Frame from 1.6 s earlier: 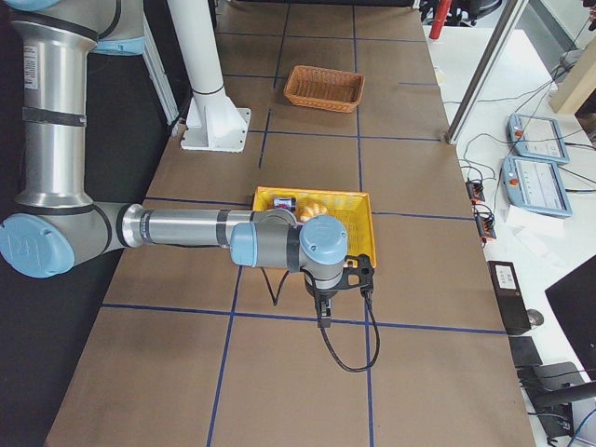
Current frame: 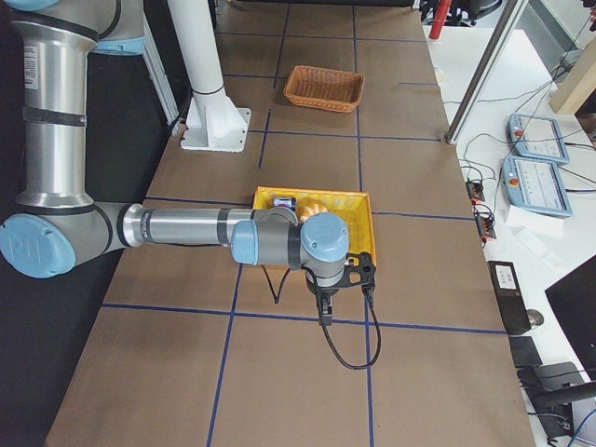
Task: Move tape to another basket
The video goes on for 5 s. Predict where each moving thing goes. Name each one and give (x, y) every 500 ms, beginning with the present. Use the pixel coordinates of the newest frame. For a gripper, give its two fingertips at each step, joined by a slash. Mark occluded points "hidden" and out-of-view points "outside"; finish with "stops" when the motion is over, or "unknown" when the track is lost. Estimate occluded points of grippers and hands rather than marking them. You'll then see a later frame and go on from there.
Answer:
robot's right gripper: (323, 282)/(324, 317) (327, 279)/(330, 313) (331, 276)/(335, 310) (337, 273)/(341, 307) (337, 265)/(341, 298) (345, 234)/(346, 263) (338, 221)/(339, 247) (333, 224)/(334, 247) (331, 229)/(333, 252) (331, 234)/(333, 257) (332, 239)/(334, 253)

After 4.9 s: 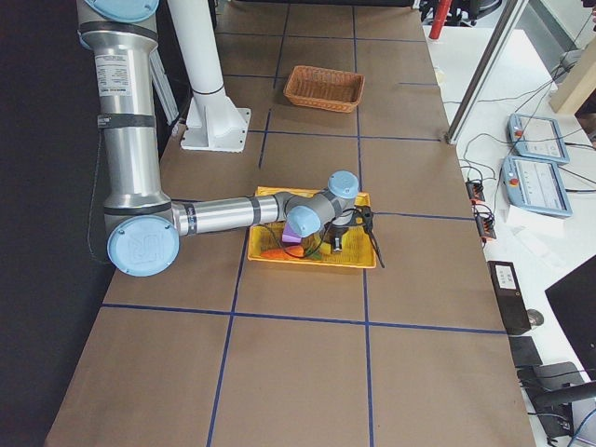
yellow tape roll: (329, 243) (338, 218) (348, 193) (358, 167) (345, 133) (330, 100) (316, 79) (300, 59) (291, 51) (283, 46) (280, 46)
robot's left gripper: outside outside outside outside outside/(334, 0) (336, 13)/(337, 12) (332, 36)/(335, 29) (322, 39)/(329, 25) (306, 37)/(316, 20) (299, 33)/(311, 14) (287, 41)/(302, 21)
robot's right gripper: (332, 238)/(334, 254) (335, 239)/(335, 244) (346, 214)/(346, 219) (353, 170)/(353, 175) (340, 137)/(339, 142) (328, 112)/(327, 117) (316, 92)/(315, 98) (299, 70)/(298, 76) (285, 59)/(285, 64) (281, 57)/(280, 62) (278, 57)/(278, 62)

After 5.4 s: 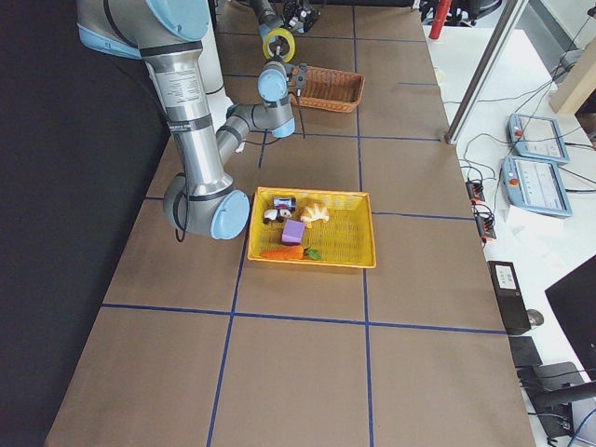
yellow tape roll: (278, 46) (278, 46) (277, 46) (277, 46) (280, 43) (287, 37) (294, 34) (303, 50) (311, 65) (317, 77) (321, 83)
robot's left gripper: (284, 41)/(299, 22) (280, 43)/(295, 24) (279, 44)/(294, 24) (282, 41)/(290, 30) (284, 38)/(288, 34) (285, 32)/(288, 28) (302, 31)/(304, 27) (311, 55)/(312, 53) (315, 72)/(316, 72) (315, 85)/(314, 87) (320, 90)/(319, 92)
robot's right gripper: (277, 57)/(277, 62) (275, 57)/(274, 62) (274, 56)/(273, 61) (275, 51)/(273, 66) (273, 45)/(270, 70) (273, 45)/(270, 70) (294, 51)/(291, 77) (331, 80)/(330, 107) (352, 120)/(352, 144) (355, 159)/(362, 180) (351, 191)/(362, 214)

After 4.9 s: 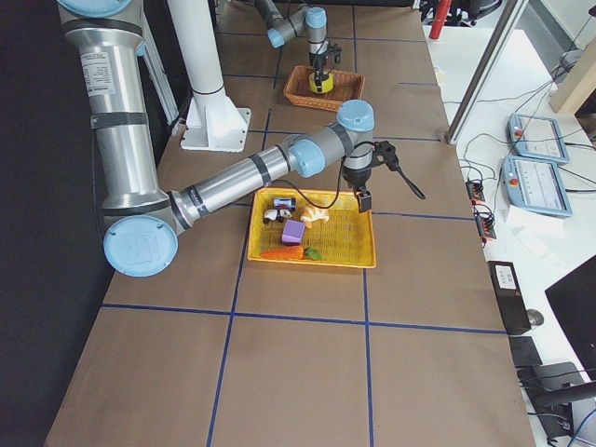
robot's left gripper: (319, 90)/(319, 92) (326, 79)/(324, 88) (341, 52)/(337, 61) (347, 17)/(343, 25) outside/(334, 4) outside stops
robot's right gripper: (352, 188)/(362, 210) (352, 210)/(363, 236) (354, 241)/(367, 270) (347, 276)/(360, 307) (327, 295)/(336, 328) (323, 298)/(330, 331) (323, 299)/(329, 332) (323, 299)/(329, 333) (327, 299)/(329, 333) stops

